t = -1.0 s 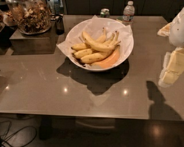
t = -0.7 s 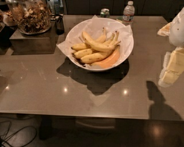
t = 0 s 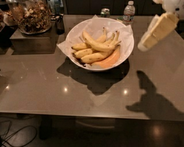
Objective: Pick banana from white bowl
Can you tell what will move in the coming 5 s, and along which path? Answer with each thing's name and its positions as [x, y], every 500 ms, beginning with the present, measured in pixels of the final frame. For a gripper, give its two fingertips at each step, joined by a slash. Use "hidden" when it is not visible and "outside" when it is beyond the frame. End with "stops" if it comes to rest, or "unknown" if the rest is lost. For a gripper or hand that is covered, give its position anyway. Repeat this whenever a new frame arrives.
robot gripper with yellow fingers: [141, 49]/[152, 0] [130, 29]/[142, 0] [127, 33]/[139, 0] [120, 38]/[131, 7] [112, 43]/[123, 15] [105, 48]/[115, 21] [99, 50]/[109, 25] [92, 53]/[103, 29] [90, 53]/[100, 33] [90, 49]/[97, 38] [91, 48]/[96, 39]

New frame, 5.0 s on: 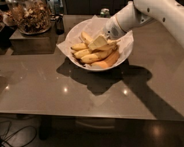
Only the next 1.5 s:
curved yellow banana: [99, 43] [96, 37] stops
robot gripper with yellow fingers: [91, 48]/[96, 39] [90, 43]/[95, 34] [92, 42]/[97, 32] [94, 44]/[98, 33]

